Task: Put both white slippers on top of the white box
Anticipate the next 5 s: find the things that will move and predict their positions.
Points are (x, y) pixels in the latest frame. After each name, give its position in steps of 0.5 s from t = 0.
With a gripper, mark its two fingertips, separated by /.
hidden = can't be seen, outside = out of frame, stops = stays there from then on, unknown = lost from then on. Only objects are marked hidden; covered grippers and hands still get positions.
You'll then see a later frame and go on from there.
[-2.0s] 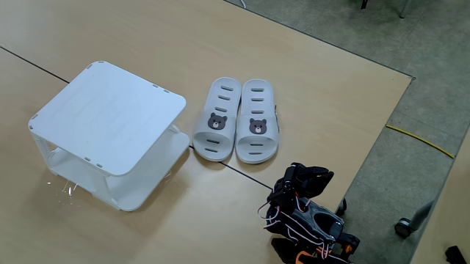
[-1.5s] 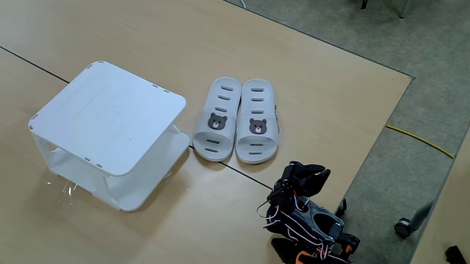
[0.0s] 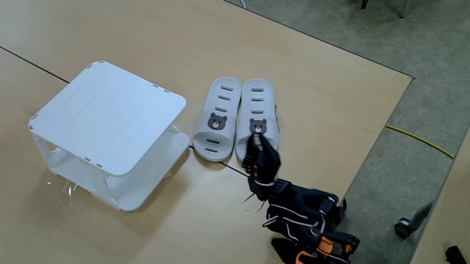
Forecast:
white slipper with bear: (218, 120) (218, 120) (218, 120) (218, 120) (219, 116) (220, 108) (215, 79) (180, 68) (125, 101) (106, 109) (91, 120)
black robot gripper: (260, 133)/(254, 133) (220, 151)/(217, 154) (206, 147)/(204, 155) (210, 131)/(206, 142) (217, 115)/(214, 130) (225, 98)/(222, 115) (222, 72)/(220, 83) (196, 65)/(195, 75) (148, 96)/(149, 105) (126, 102)/(128, 113) (107, 111)/(111, 122)

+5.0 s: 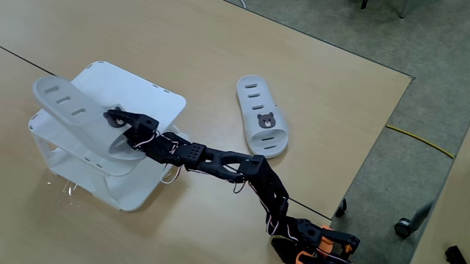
white slipper with bear: (91, 120) (89, 128) (92, 133) stops
black robot gripper: (107, 111)/(111, 122) (106, 112)/(112, 132) (105, 117)/(113, 138) (110, 119)/(118, 140) (175, 110)/(174, 127) (250, 109)/(245, 123) (266, 128)/(263, 143) (267, 125)/(263, 140) (266, 123)/(263, 138) (263, 109)/(261, 125) (269, 104)/(266, 117)

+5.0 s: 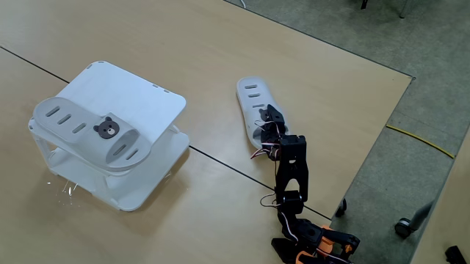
white slipper with bear: (263, 115) (254, 92) (231, 71) (173, 87) (145, 92) (136, 94) (130, 98) stops
black robot gripper: (269, 104)/(266, 117) (263, 77)/(259, 87) (233, 57)/(231, 68) (177, 73)/(178, 83) (147, 78)/(150, 89) (135, 80)/(139, 91) (130, 84)/(134, 96) (126, 83)/(135, 105) (134, 90)/(140, 111) (150, 98)/(151, 111) (209, 79)/(206, 84)

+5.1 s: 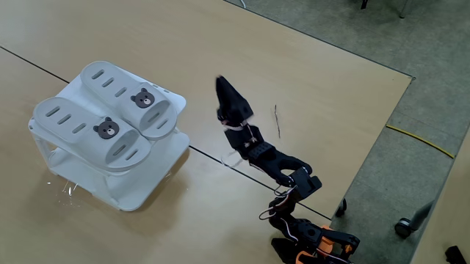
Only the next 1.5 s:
black robot gripper: (221, 75)/(217, 78) (256, 107)/(255, 111) (292, 139)/(294, 143) (327, 172)/(332, 175)

